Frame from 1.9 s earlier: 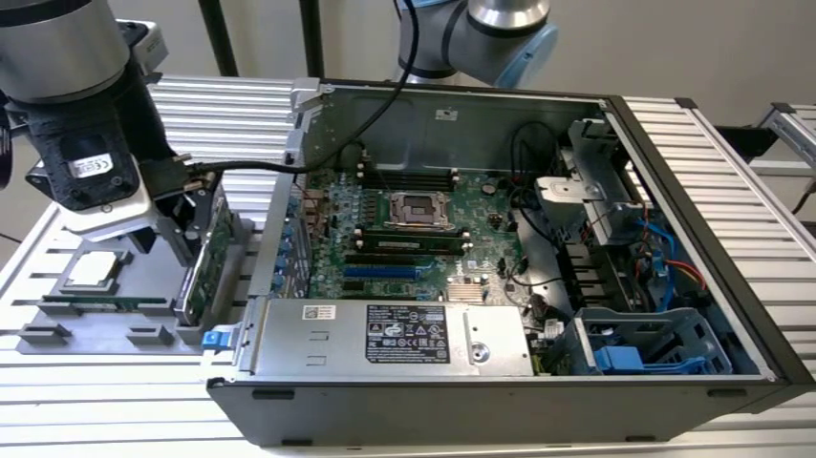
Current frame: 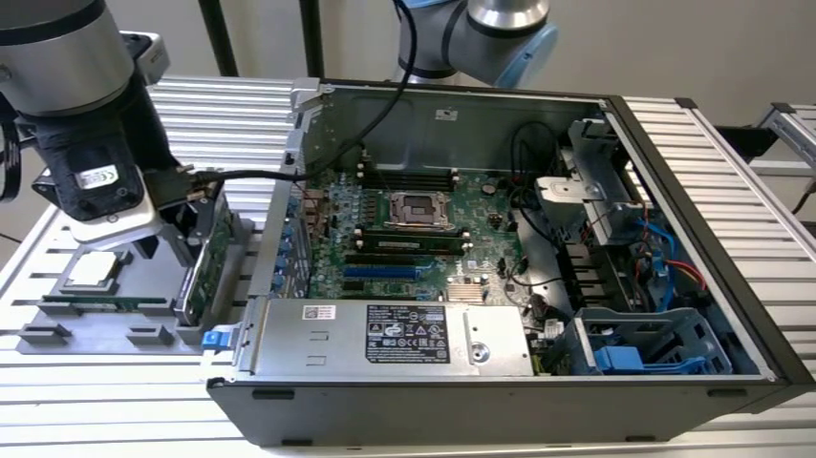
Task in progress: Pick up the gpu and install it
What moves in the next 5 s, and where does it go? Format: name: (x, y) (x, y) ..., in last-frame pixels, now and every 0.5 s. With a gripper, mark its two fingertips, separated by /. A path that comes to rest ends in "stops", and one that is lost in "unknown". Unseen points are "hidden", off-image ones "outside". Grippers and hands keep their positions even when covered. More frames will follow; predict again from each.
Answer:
gripper: (219, 249)/(126, 244) (220, 252)/(128, 247) (220, 254)/(129, 249) (221, 256)/(131, 251) (222, 258)/(132, 253) (223, 260)/(134, 255) (223, 262)/(135, 257) (224, 263)/(136, 258) stops

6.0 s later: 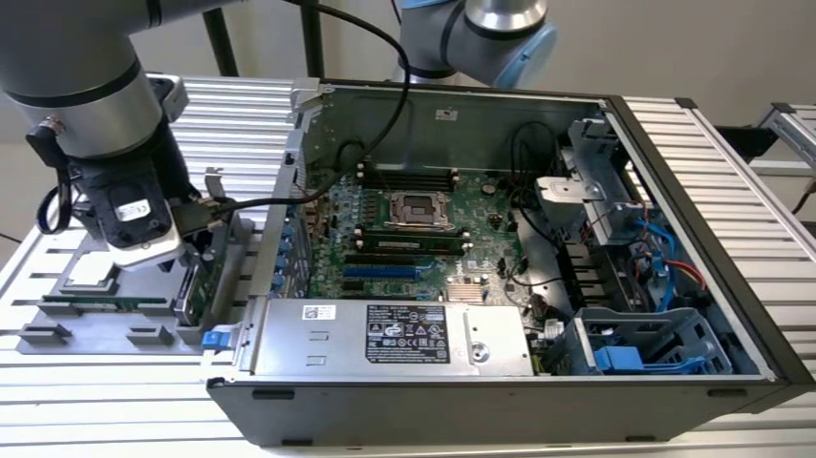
gripper: (230, 264)/(147, 260) (232, 264)/(150, 259) (233, 264)/(152, 259) (235, 265)/(154, 260) (236, 265)/(157, 260) (239, 262)/(161, 257) (237, 263)/(160, 257) (237, 265)/(161, 260) (238, 268)/(163, 263) (239, 268)/(163, 263) (205, 272)/(205, 272)

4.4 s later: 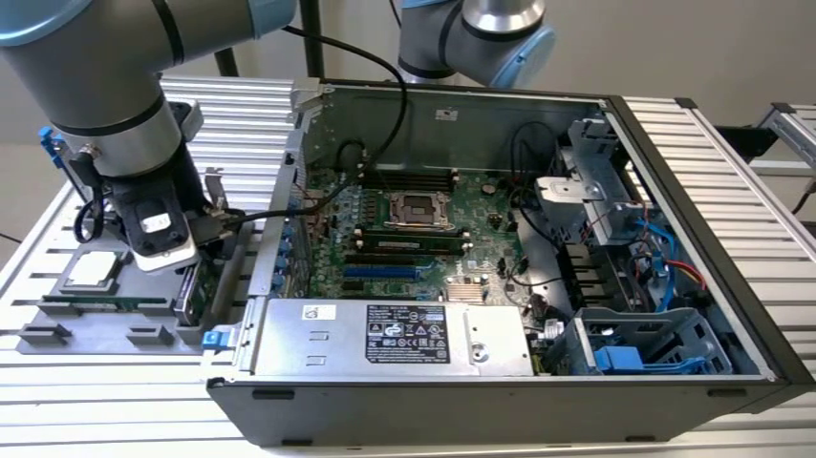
gripper: (239, 268)/(163, 263) (205, 272)/(205, 272) stops

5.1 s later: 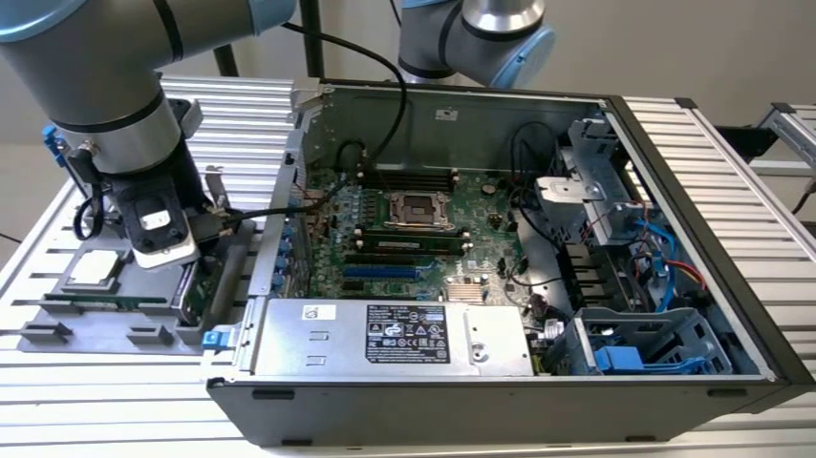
green graphics card: (203, 257) (201, 255) (200, 253) (199, 251) (198, 249) (196, 247) (195, 244) (194, 242) (192, 239) (191, 237) (189, 233)
gripper: (205, 269)/(205, 269) (203, 266)/(203, 266) (202, 264)/(202, 264) (200, 261)/(200, 261) (199, 259)/(199, 259) (198, 256)/(198, 256) (197, 254)/(197, 254) (196, 252)/(196, 252) (194, 249)/(194, 249) (193, 246)/(193, 246) (191, 242)/(191, 242)

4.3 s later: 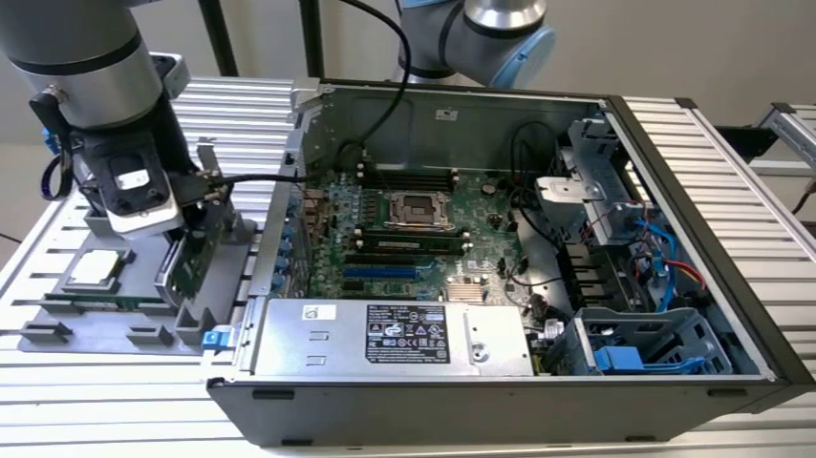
green graphics card: (191, 238) (190, 235) (188, 232) (187, 228) (185, 225) (183, 222) (182, 219) (180, 216) (179, 212) (177, 208) (175, 204)
gripper: (193, 247)/(193, 247) (192, 244)/(192, 244) (190, 240)/(190, 240) (188, 237)/(188, 237) (187, 234)/(187, 234) (185, 230)/(185, 230) (183, 227)/(183, 227) (182, 224)/(182, 224) (180, 220)/(180, 220) (178, 216)/(178, 216) (176, 212)/(176, 212)

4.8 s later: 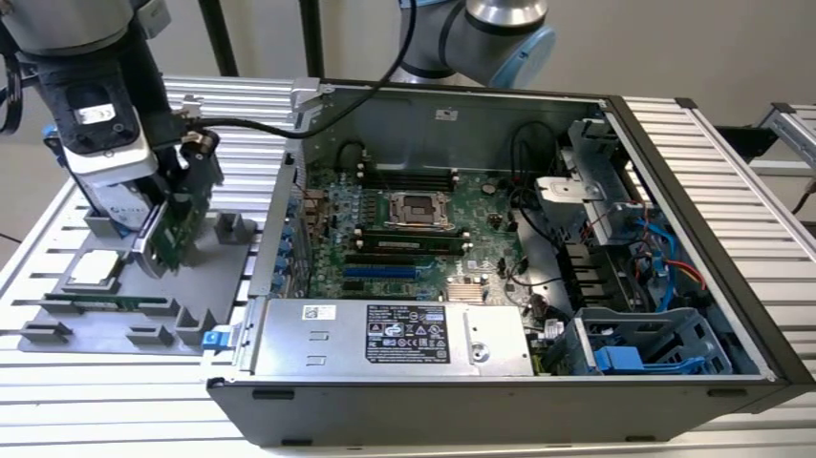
green graphics card: (176, 206) (174, 201) (172, 196) (170, 191) (167, 187) (165, 182) (163, 177) (160, 172) (158, 168) (156, 163) (154, 159)
gripper: (177, 214)/(177, 214) (174, 209)/(174, 209) (172, 203)/(172, 203) (169, 198)/(169, 198) (166, 193)/(166, 193) (164, 188)/(164, 188) (161, 183)/(161, 183) (159, 178)/(159, 178) (156, 173)/(156, 173) (154, 169)/(154, 169) (152, 165)/(152, 165)

